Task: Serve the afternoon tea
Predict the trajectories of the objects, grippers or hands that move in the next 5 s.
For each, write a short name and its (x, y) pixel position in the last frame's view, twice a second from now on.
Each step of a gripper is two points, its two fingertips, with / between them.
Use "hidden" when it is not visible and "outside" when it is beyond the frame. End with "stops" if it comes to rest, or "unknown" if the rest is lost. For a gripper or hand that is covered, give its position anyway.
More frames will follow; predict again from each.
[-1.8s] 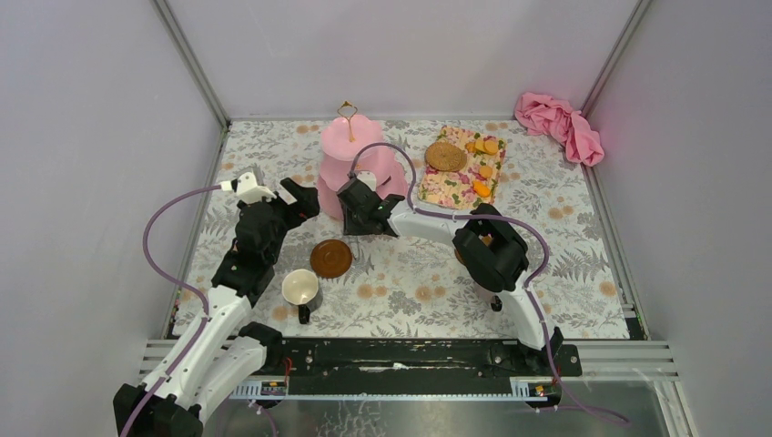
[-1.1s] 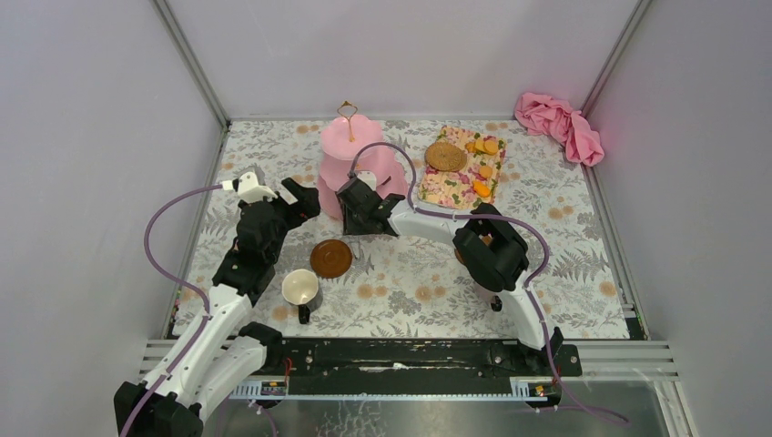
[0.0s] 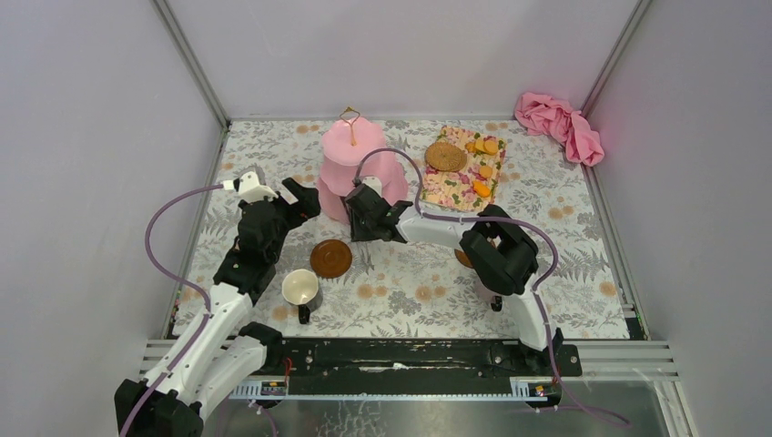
black-tipped metal tongs: (357, 232) (363, 237) (368, 242) (378, 245) (407, 235) (445, 223) (464, 204) (467, 200) stops
robot's right gripper: (353, 235)/(363, 234) (352, 238)/(363, 236) (354, 244)/(365, 241) (374, 255)/(383, 253) (400, 245)/(410, 244) (440, 228)/(449, 230) (455, 206)/(464, 209) (457, 203)/(465, 206) stops

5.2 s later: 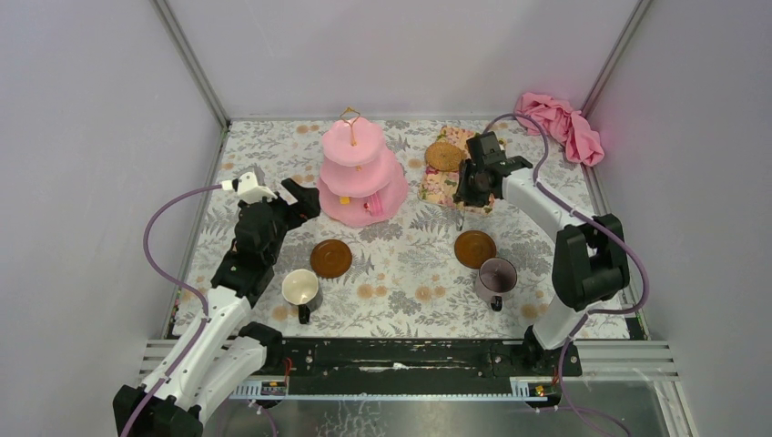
black-tipped metal tongs: (466, 194) (469, 184) (478, 170) (480, 169) (483, 167) (486, 164) (487, 162) (490, 161) (491, 162) (491, 166) (490, 168)
robot's right gripper: (456, 200)/(464, 203) (460, 189)/(467, 193) (466, 179)/(472, 184) (473, 179)/(479, 185) (474, 174)/(482, 182) (474, 172)/(484, 181) (474, 171)/(484, 180) (478, 171)/(487, 178) stops

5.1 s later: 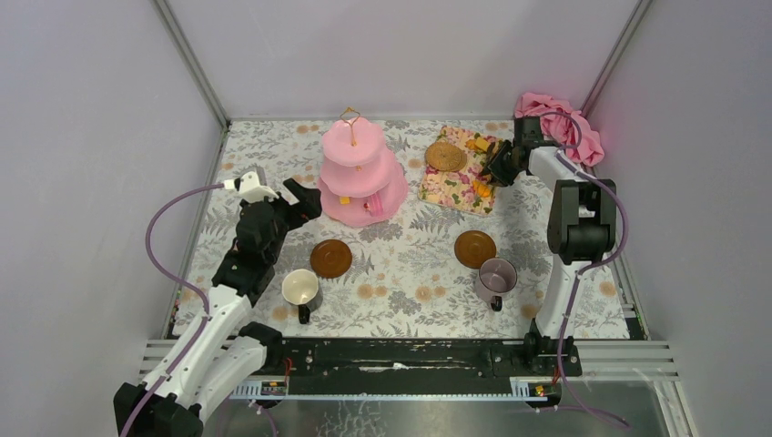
black-tipped metal tongs: (490, 169) (487, 169) (476, 170) (453, 177) (425, 195) (403, 204) (385, 205) (378, 202) stops
round orange biscuit: (495, 147) (491, 145) (481, 142) (457, 140) (421, 157) (395, 167) (376, 172) (368, 171) stops
robot's right gripper: (480, 176)/(487, 182) (475, 175)/(483, 182) (467, 177)/(475, 183) (447, 181)/(457, 185) (416, 203)/(427, 204) (391, 217)/(402, 216) (380, 216)/(391, 215) (375, 214)/(386, 212) stops

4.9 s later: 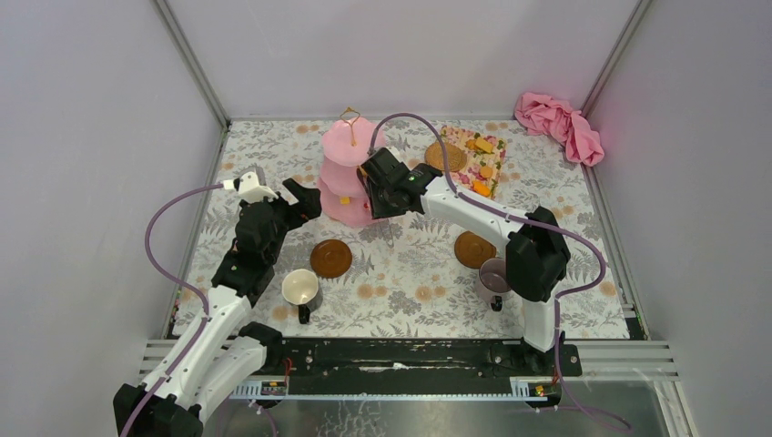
black-tipped metal tongs: (376, 203) (376, 203) (377, 204) (379, 206) (381, 207) (382, 210) (392, 216) (410, 223) (435, 218) (455, 214) (456, 220)
robot's right gripper: (374, 215)/(385, 213) (374, 215)/(385, 213) (375, 218)/(387, 216) (375, 217)/(387, 215) (376, 221)/(389, 218) (378, 219)/(391, 217) (386, 224)/(396, 223) (405, 232)/(415, 231) (433, 222)/(442, 222) (454, 220)/(465, 223) (451, 226)/(468, 231)

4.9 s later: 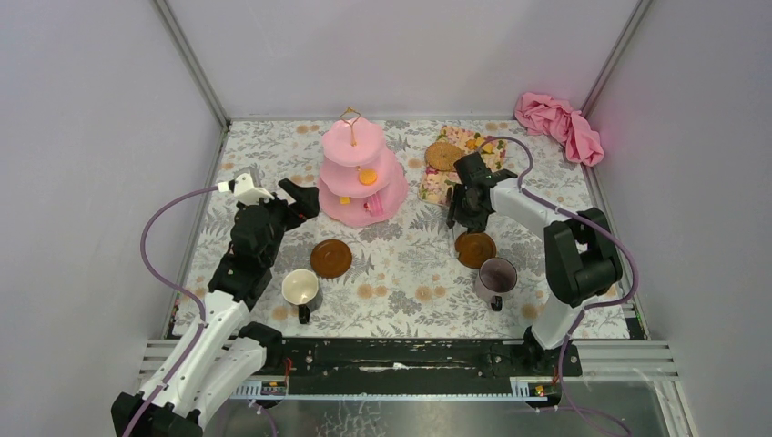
black-tipped metal tongs: (455, 220) (466, 224) (468, 213) (469, 210) (470, 209) (469, 209) (440, 200) (412, 190) (399, 191) (395, 192) (388, 189)
orange fish-shaped pastry: hidden hidden hidden hidden hidden hidden (438, 164) (413, 152) (398, 155) hidden hidden
robot's right gripper: (450, 227)/(467, 232) (459, 231)/(474, 237) (462, 219)/(476, 226) (463, 218)/(476, 224) (464, 218)/(473, 222) (464, 217)/(473, 221) (435, 211)/(444, 214) (406, 200)/(416, 201) (395, 199)/(405, 199) (391, 201)/(401, 201) (384, 197)/(394, 197)

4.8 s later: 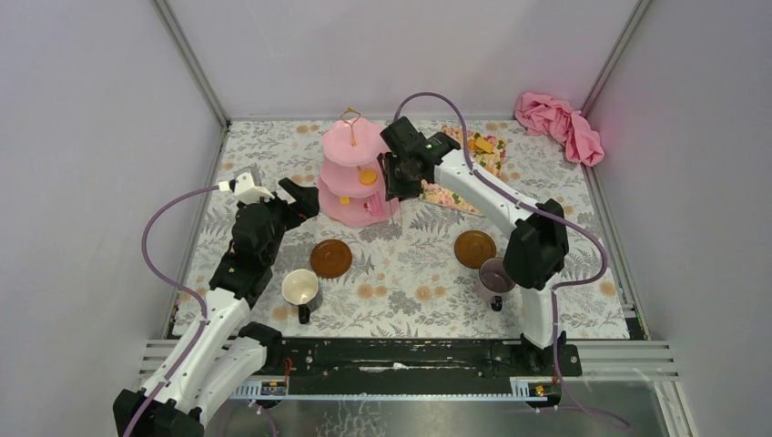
black-tipped metal tongs: (390, 191) (387, 187) (384, 184) (384, 184) (384, 185) (385, 187) (387, 189) (389, 192) (396, 196) (413, 198) (427, 197)
robot's right gripper: (387, 199)/(398, 199) (382, 196)/(392, 196) (377, 191)/(387, 191) (376, 193)/(386, 192) (377, 192)/(387, 192) (378, 194)/(390, 193) (380, 196)/(392, 196) (383, 197)/(393, 196) (391, 203)/(400, 203) (406, 207)/(415, 207) (445, 211)/(454, 213)

